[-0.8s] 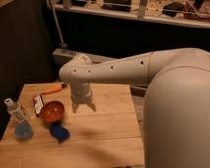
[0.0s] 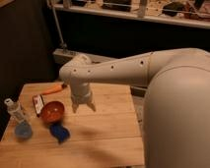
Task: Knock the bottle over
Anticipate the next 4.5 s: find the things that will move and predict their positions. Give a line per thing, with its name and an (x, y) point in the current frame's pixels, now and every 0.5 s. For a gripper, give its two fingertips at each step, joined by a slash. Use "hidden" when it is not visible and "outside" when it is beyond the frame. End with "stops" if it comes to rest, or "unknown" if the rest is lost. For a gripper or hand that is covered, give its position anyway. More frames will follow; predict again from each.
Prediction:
robot's right gripper: (73, 110)/(94, 108) (73, 110)/(94, 108) (73, 110)/(94, 108) (74, 107)/(94, 104) (67, 98)/(86, 94) (55, 94)/(65, 91) (44, 94)/(45, 94) (19, 104)/(21, 103) outside (29, 91)/(31, 90)

